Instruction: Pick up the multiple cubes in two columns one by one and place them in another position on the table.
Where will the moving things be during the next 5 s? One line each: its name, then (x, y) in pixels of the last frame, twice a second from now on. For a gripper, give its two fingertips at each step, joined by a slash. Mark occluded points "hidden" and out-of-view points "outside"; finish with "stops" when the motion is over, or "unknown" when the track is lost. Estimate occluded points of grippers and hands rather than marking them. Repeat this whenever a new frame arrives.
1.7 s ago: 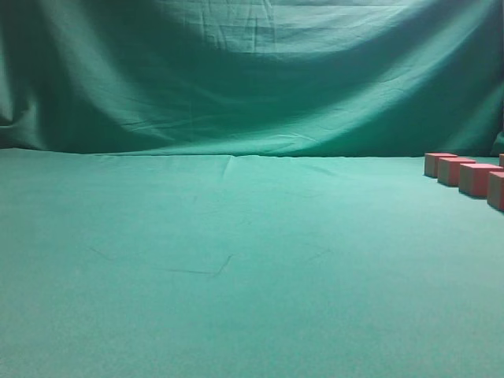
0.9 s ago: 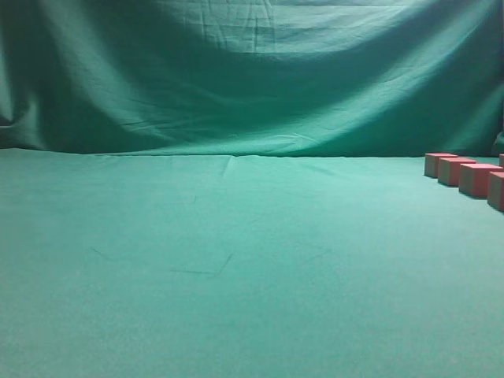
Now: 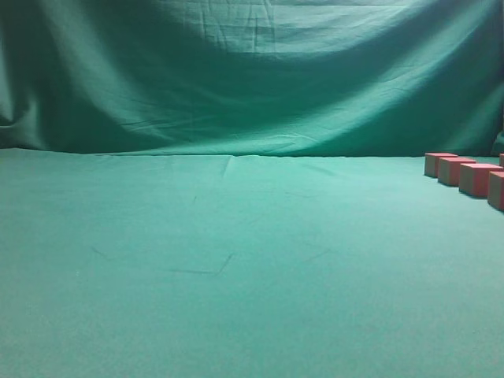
pink cube: hidden hidden hidden hidden hidden hidden hidden hidden hidden (411, 91) (342, 102)
black robot gripper: outside outside outside outside outside (502, 155)/(502, 154) (494, 185)/(502, 183) (496, 211)/(502, 208) (466, 178)/(477, 176) (399, 104)/(428, 104) (327, 108)/(352, 106)

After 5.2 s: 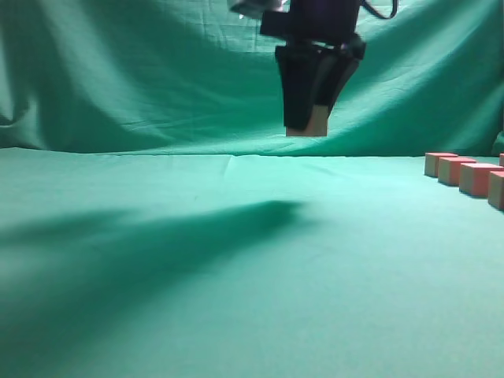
pink cube: (307, 120) (297, 156) (307, 169) (306, 179) stops
black robot gripper: (295, 128)/(317, 125) (285, 163)/(307, 160) (295, 175)/(317, 172) (295, 185)/(317, 182) (295, 186)/(317, 183) (280, 189)/(331, 180) (274, 108)/(330, 107) (310, 35)/(369, 36) (396, 12)/(453, 7) outside outside

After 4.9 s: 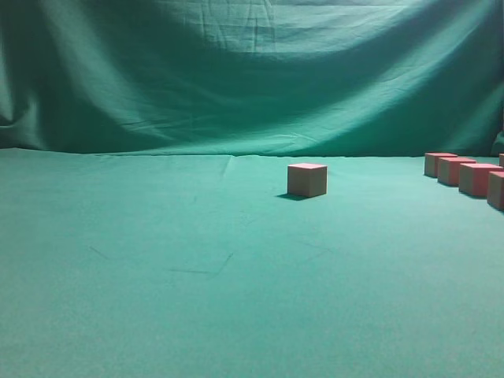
pink cube: hidden hidden hidden hidden hidden (362, 1) (325, 46) (278, 103) (244, 148) (253, 155) (257, 162)
black robot gripper: outside outside outside outside outside (346, 4)/(375, 3) (310, 50)/(335, 49) (264, 108)/(285, 106) (231, 154)/(249, 151) (241, 161)/(257, 159) (246, 167)/(262, 165)

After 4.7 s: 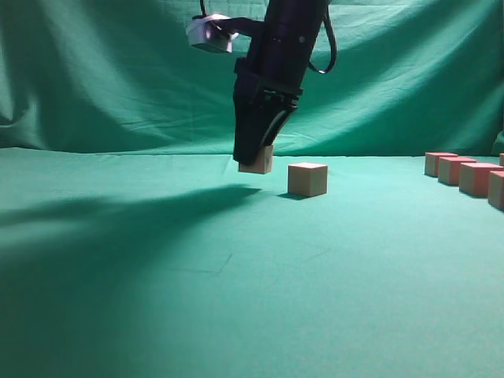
pink cube: (256, 158) (258, 165) (260, 171) (260, 176) stops
black robot gripper: (244, 163)/(261, 161) (247, 169)/(263, 167) (249, 176)/(265, 173) (250, 181)/(266, 179) (251, 181)/(267, 179) (253, 183)/(268, 180) (246, 186)/(269, 177) (234, 101)/(264, 98) outside outside outside

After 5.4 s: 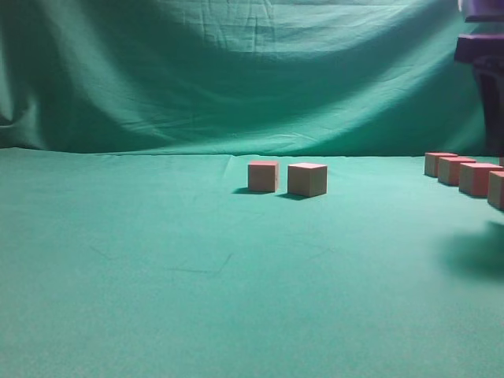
pink cube: (502, 191) (502, 191) (502, 191) (482, 138) (367, 23) (221, 26) (193, 94) (200, 126) (211, 156) (216, 165) (216, 167)
black robot gripper: (496, 155)/(502, 154) (472, 189)/(502, 189) (486, 199)/(502, 197) (470, 146)/(485, 145) (348, 25)/(383, 26) (203, 32)/(237, 34) (178, 103)/(206, 101) (198, 137)/(205, 130) (211, 168)/(212, 159) (219, 177)/(216, 168) (218, 179)/(215, 170)

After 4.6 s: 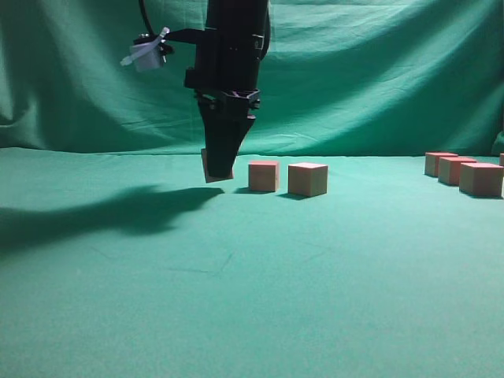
pink cube: (217, 165) (215, 168) (213, 172) (212, 174) (213, 174) (215, 175) stops
black robot gripper: (220, 176)/(217, 168) (217, 180)/(214, 171) (214, 184)/(212, 175) (214, 186)/(212, 177) (215, 187)/(212, 177) (215, 187)/(214, 178) (215, 188)/(216, 179) (212, 192)/(219, 178) (206, 193)/(219, 176) (185, 153)/(198, 138) outside

